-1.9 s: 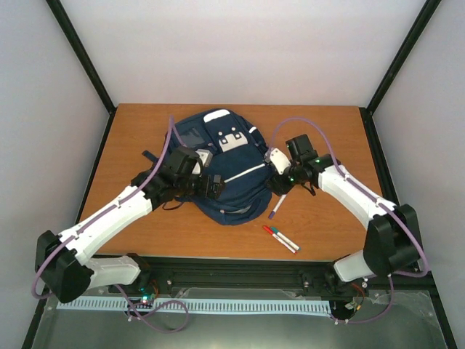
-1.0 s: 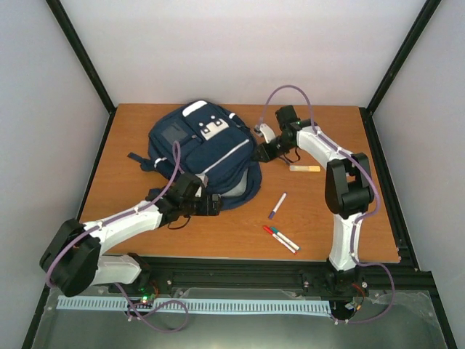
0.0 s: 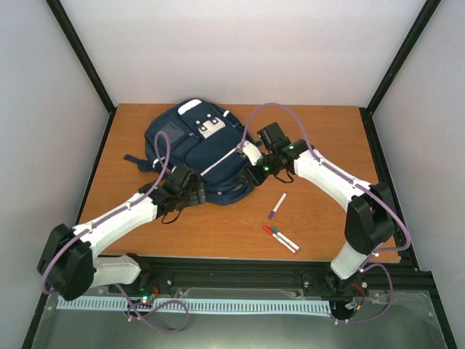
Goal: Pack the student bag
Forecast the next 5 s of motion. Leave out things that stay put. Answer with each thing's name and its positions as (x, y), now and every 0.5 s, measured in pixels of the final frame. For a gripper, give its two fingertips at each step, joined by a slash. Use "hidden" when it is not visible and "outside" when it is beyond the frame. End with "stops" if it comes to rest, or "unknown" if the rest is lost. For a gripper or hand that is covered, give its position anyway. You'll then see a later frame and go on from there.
robot's left gripper: (175, 197)/(202, 192) (183, 200)/(201, 188) (183, 204)/(199, 190) (182, 208)/(198, 193) (182, 208)/(198, 194) (190, 205)/(203, 194) (202, 199)/(211, 190) (208, 195)/(210, 193) (208, 192)/(208, 192) (209, 195)/(210, 195) (206, 197)/(206, 197)
robot's right gripper: (237, 181)/(244, 174) (214, 198)/(220, 190) (215, 201)/(223, 191) (218, 202)/(223, 196) (223, 198)/(223, 197) (224, 196)/(224, 195) (224, 199)/(224, 199) (224, 201)/(224, 201) (228, 195)/(228, 195) (227, 204)/(228, 204) (230, 204)/(231, 202)

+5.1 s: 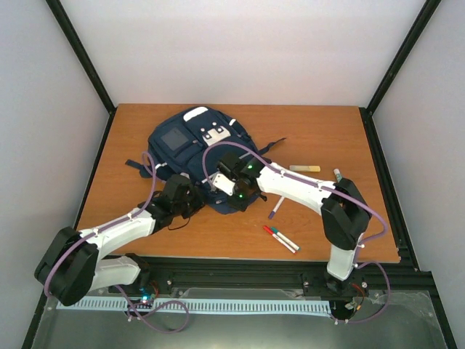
robot's right gripper: (235, 203)/(235, 202) (228, 207)/(233, 197) (227, 205)/(233, 198) (218, 204)/(223, 199) (217, 202)/(220, 200) (217, 202)/(221, 199) (217, 207)/(221, 203) (221, 203)/(223, 201) (219, 203)/(221, 201) (221, 199)/(221, 199) (232, 200)/(233, 199)

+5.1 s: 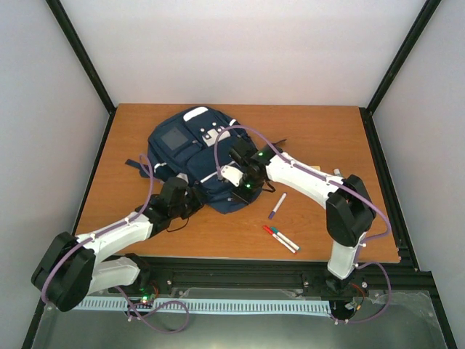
robot's left gripper: (205, 197)/(205, 197) (203, 198)/(203, 198) (202, 198)/(202, 198) (185, 192)/(191, 188) (181, 188)/(192, 178) (201, 192)/(209, 184) (199, 194)/(209, 185) (204, 202)/(214, 193) (210, 198)/(210, 197) (208, 195)/(208, 195) (201, 201)/(202, 201)
robot's right gripper: (237, 201)/(237, 200) (255, 194)/(255, 193) (261, 188)/(261, 188) (234, 204)/(234, 203) (225, 200)/(225, 200) (224, 201)/(224, 200) (224, 202)/(225, 202) (226, 205)/(226, 204) (233, 203)/(233, 202) (251, 192)/(252, 191) (263, 184)/(264, 184)

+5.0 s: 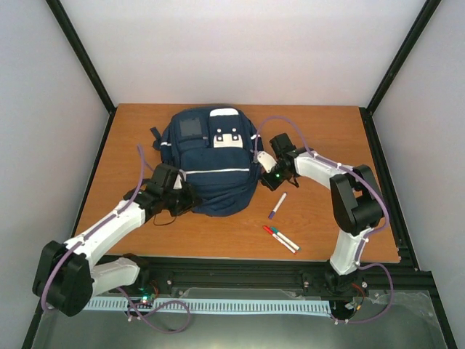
navy blue backpack: (210, 160) (210, 165) (210, 166) (210, 166) (210, 167) (211, 167) (211, 167) (211, 167) (211, 167) (210, 167) (205, 169)
robot's left gripper: (201, 202)/(201, 202) (196, 208)/(197, 208) (195, 209)/(196, 209) (195, 209)/(196, 208) (184, 208)/(202, 202) (181, 158)/(206, 155) (178, 161)/(204, 160) (162, 159)/(189, 153) (165, 137)/(177, 132) (174, 133)/(176, 131) (163, 141)/(163, 141)
robot's right gripper: (264, 184)/(264, 183) (265, 177)/(265, 177) (264, 172)/(264, 171) (263, 171)/(264, 171) (265, 158)/(277, 149) (263, 156)/(281, 136) (269, 187)/(285, 165) (270, 192)/(285, 168) (273, 189)/(288, 169) (273, 191)/(286, 171) (273, 193)/(285, 172)

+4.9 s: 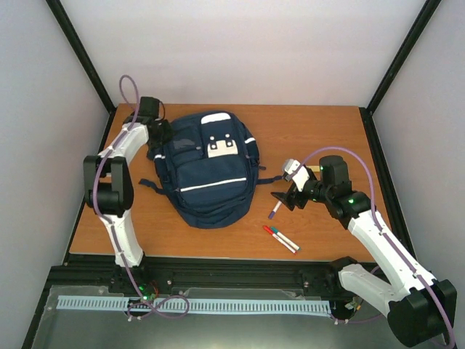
navy blue backpack: (206, 169) (198, 171) (198, 171) (198, 171) (198, 171) (198, 171) (198, 171) (198, 171) (198, 172) (198, 174) (198, 177)
robot's left gripper: (167, 138)/(167, 138) (146, 160)/(154, 153) (199, 150)/(215, 153) (218, 180)/(229, 191) (218, 182)/(229, 195) (217, 180)/(226, 194) (208, 169)/(218, 180) (209, 177)/(218, 189) (208, 171)/(208, 172) (204, 168)/(204, 168) (202, 170)/(203, 171)
robot's right gripper: (273, 193)/(285, 172) (272, 194)/(285, 173) (281, 192)/(291, 179) (292, 190)/(304, 179) (290, 191)/(303, 179) (289, 191)/(302, 180) (289, 192)/(301, 180) (289, 192)/(301, 180) (289, 192)/(301, 181) (303, 182)/(315, 174) (340, 182)/(354, 177)

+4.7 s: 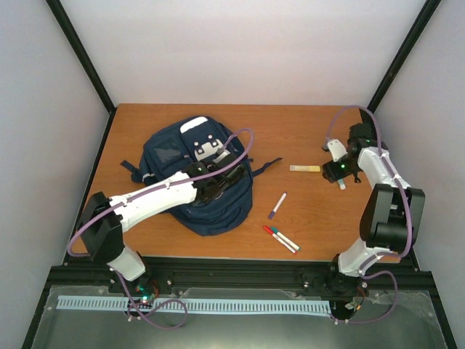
white and green glue stick: (339, 179) (339, 179) (339, 179) (338, 180) hidden hidden hidden hidden (203, 172) (202, 172) (201, 169)
robot's left gripper: (204, 170)/(204, 170) (201, 170)/(201, 170) (200, 170)/(200, 170) (199, 169)/(200, 170) (197, 167)/(197, 168) (195, 166)/(195, 166) (190, 164)/(191, 164) stops
robot's right gripper: (324, 177)/(337, 171) (341, 179)/(353, 175) (338, 178)/(348, 175) (338, 183)/(342, 182) (315, 178)/(318, 176) (261, 187)/(261, 183) (227, 192)/(225, 188) (215, 183)/(213, 179) (215, 185)/(212, 175) (246, 203)/(246, 193) (292, 199)/(296, 192)

